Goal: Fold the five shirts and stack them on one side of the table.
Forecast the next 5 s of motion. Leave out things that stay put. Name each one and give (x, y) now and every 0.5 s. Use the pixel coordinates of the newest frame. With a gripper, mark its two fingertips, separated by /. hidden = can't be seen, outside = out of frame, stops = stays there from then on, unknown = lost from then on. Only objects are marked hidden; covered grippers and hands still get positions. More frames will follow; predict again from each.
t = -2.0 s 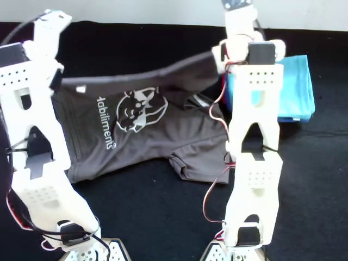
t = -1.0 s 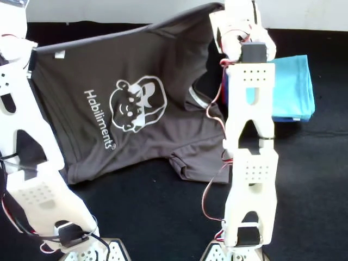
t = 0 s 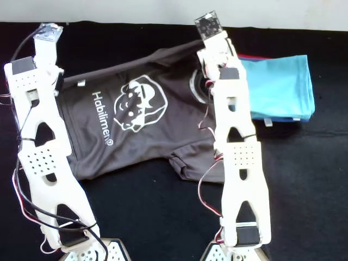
gray printed T-shirt: (145, 114) (145, 118) (145, 118) (145, 118) (146, 118) (148, 124) (151, 130) (153, 133) (153, 133) (152, 133) (152, 130)
left gripper: (59, 89)/(54, 91) (63, 98)/(59, 99) (63, 98)/(58, 99) (59, 94)/(55, 95) (56, 94)/(52, 96) (58, 117)/(54, 119) (60, 141)/(55, 142) (63, 161)/(59, 163) (62, 160)/(51, 164) (61, 140)/(41, 146) (62, 129)/(52, 132)
right gripper: (208, 55)/(213, 54) (197, 69)/(201, 67) (194, 83)/(198, 82) (201, 76)/(206, 75) (211, 73)/(215, 72) (215, 103)/(220, 103) (220, 134)/(224, 134) (223, 158)/(228, 157) (223, 153)/(232, 153) (213, 126)/(227, 125) (199, 111)/(208, 110)

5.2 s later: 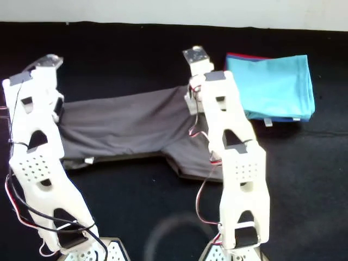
gray printed T-shirt: (152, 128) (150, 125) (149, 124) (148, 124) (148, 124) (148, 124) (148, 124) (144, 126) (141, 128) stops
left gripper: (60, 124)/(55, 126) (55, 114)/(49, 116) (56, 135)/(45, 138) (62, 157)/(50, 159) (72, 166)/(61, 167) (69, 167)/(62, 167) (69, 168)/(64, 168) (62, 174)/(57, 174) (55, 177)/(48, 179) (66, 167)/(47, 172) (62, 168)/(51, 170)
right gripper: (197, 108)/(202, 107) (196, 95)/(202, 94) (196, 90)/(206, 88) (195, 98)/(207, 96) (195, 109)/(206, 107) (195, 113)/(206, 110) stops

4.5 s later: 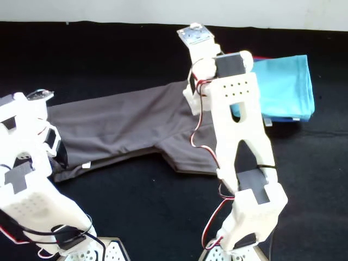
gray printed T-shirt: (141, 128) (141, 128) (141, 128) (141, 128) (141, 128) (141, 128) (141, 128) (141, 128) (141, 128) (138, 126) (132, 122)
left gripper: (66, 167)/(47, 172) (62, 168)/(51, 170) (58, 165)/(54, 166) (58, 168)/(53, 170) (58, 174)/(53, 176) (59, 171)/(50, 173) (69, 173)/(58, 175) (76, 175)/(63, 177) stops
right gripper: (195, 113)/(206, 110) (195, 113)/(206, 110) (195, 113)/(206, 110) (196, 120)/(207, 118) (198, 131)/(209, 129) (204, 149)/(216, 147) (199, 165)/(212, 160) (193, 174)/(206, 167) (196, 170)/(205, 165) (200, 149)/(205, 147) (200, 116)/(204, 113)

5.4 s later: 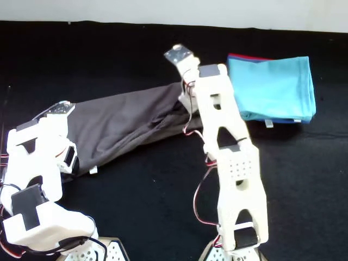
left gripper: (76, 175)/(64, 177) (76, 175)/(64, 177) (76, 175)/(64, 177) (76, 175)/(64, 177) (76, 175)/(64, 177) (76, 175)/(64, 177) (76, 175)/(64, 177) (76, 175)/(64, 177) (76, 175)/(63, 177) (68, 162)/(48, 167) (66, 154)/(40, 160)
right gripper: (191, 101)/(195, 98) (190, 91)/(201, 89) (163, 108)/(176, 103) (154, 103)/(166, 98) (155, 106)/(164, 102) (154, 102)/(161, 98) (166, 98)/(172, 94) (189, 102)/(195, 100) (209, 104)/(217, 101) (211, 94)/(221, 92) (221, 128)/(233, 126)

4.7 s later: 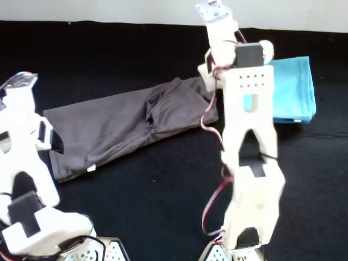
gray printed T-shirt: (127, 121) (127, 121) (121, 123) (93, 129) (79, 134) (102, 123) (126, 119) (128, 119) stops
left gripper: (63, 153)/(38, 160) (67, 154)/(42, 159) (58, 155)/(38, 160) (19, 157)/(10, 160) (3, 165)/(0, 167) (82, 113)/(77, 113) (143, 108)/(139, 107) (154, 109)/(146, 108) (125, 102)/(112, 101) (125, 117)/(112, 118) (132, 108)/(123, 107)
right gripper: (209, 91)/(220, 89) (228, 153)/(241, 151) (238, 179)/(250, 177) (246, 190)/(255, 190) (251, 190)/(257, 190) (253, 188)/(259, 188) stops

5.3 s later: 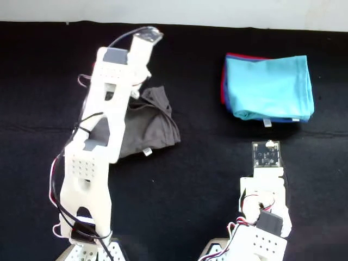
left gripper: (137, 102)/(130, 101) (130, 99)/(116, 98) (136, 112)/(128, 110) (142, 88)/(137, 86) (151, 93)/(144, 92) (153, 92)/(145, 91) (155, 94)/(147, 93) (172, 109)/(165, 106) (166, 111)/(157, 108) (144, 131)/(135, 129) (122, 152)/(112, 150)
right gripper: (253, 188)/(259, 188) (253, 188)/(259, 188) (253, 188)/(259, 188) (253, 188)/(259, 188) (253, 188)/(259, 188) (253, 188)/(259, 188) (253, 188)/(259, 188) (253, 188)/(259, 188) (252, 187)/(258, 187) (247, 180)/(254, 179) (241, 173)/(250, 171)

